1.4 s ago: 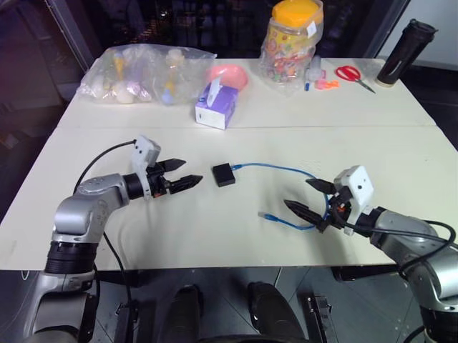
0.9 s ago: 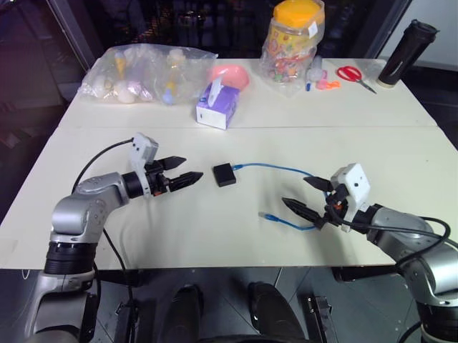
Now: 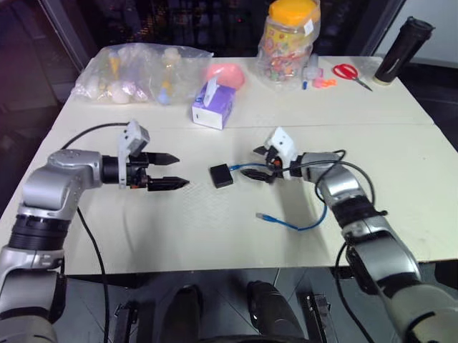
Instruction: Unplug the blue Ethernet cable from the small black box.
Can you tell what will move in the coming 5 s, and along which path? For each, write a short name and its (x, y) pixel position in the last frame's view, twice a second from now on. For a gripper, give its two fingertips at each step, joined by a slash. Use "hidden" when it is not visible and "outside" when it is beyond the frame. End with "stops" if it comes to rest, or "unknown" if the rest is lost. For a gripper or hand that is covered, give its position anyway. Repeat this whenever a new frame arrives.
small black box: (223, 175) (215, 167) (233, 127) (234, 108) (235, 109) (237, 109) (244, 106) (252, 104) (253, 107) (253, 107) (245, 102)
blue Ethernet cable: (289, 195) (281, 192) (293, 175) (292, 163) (290, 164) (294, 163) (301, 161) (308, 159) (312, 162) (315, 162) (345, 175)
left gripper: (180, 160)/(190, 182) (175, 166)/(188, 185) (187, 138)/(200, 149) (227, 108)/(232, 112) (229, 106)/(234, 110) (233, 106)/(238, 109) (240, 103)/(246, 105) (248, 100)/(253, 101) (249, 103)/(254, 104) (249, 104)/(255, 105) (242, 100)/(247, 103)
right gripper: (253, 151)/(240, 171) (234, 157)/(231, 163) (255, 119)/(254, 123) (260, 100)/(258, 107) (263, 104)/(257, 119) (280, 110)/(267, 130) (277, 109)/(264, 119) (275, 108)/(262, 108) (276, 102)/(266, 102) (275, 97)/(270, 97) (324, 105)/(319, 106)

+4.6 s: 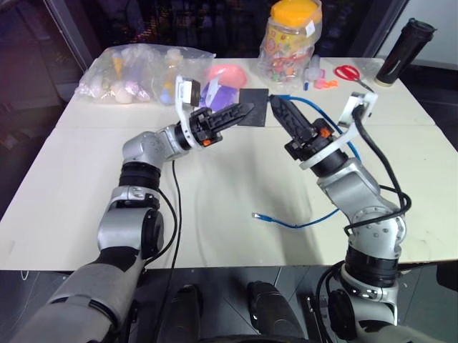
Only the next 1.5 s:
small black box: (253, 107) (243, 101) (260, 128) (256, 149)
blue Ethernet cable: (316, 162) (353, 179) (337, 193) (331, 194)
left gripper: (249, 104)/(255, 105) (240, 99)/(245, 102) (258, 125)/(264, 130) (254, 146)/(260, 150)
right gripper: (275, 96)/(270, 96) (336, 107)/(331, 108) (322, 130)/(304, 136) (313, 163)/(286, 169)

